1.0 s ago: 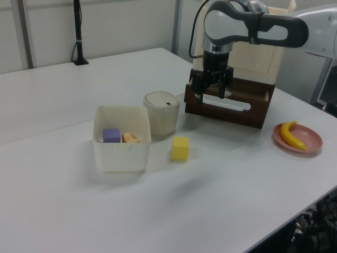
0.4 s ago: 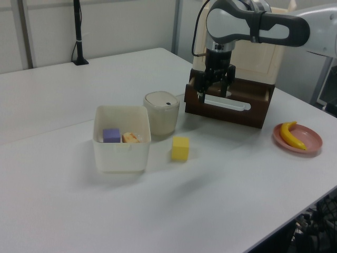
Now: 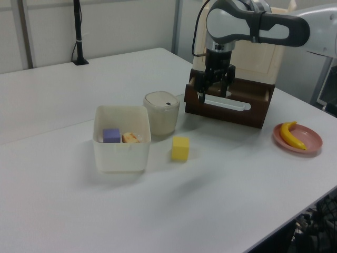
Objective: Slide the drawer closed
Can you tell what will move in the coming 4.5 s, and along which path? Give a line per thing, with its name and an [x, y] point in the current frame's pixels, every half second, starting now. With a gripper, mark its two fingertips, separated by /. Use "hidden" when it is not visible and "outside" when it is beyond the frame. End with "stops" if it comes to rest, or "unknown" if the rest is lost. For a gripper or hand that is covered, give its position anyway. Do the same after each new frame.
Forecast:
brown drawer with white handle: [228, 97] [228, 97] [228, 97] [228, 97] [228, 97] [229, 95] [231, 90] [232, 87] stops
gripper: [222, 96]/[203, 102] [220, 99]/[206, 104] [214, 102]/[211, 104] [213, 104]/[211, 105] [212, 108]/[211, 108] [217, 109]/[216, 109] [223, 99]/[222, 99] [226, 97]/[225, 97] [218, 90]/[214, 90] [217, 94]/[204, 99]

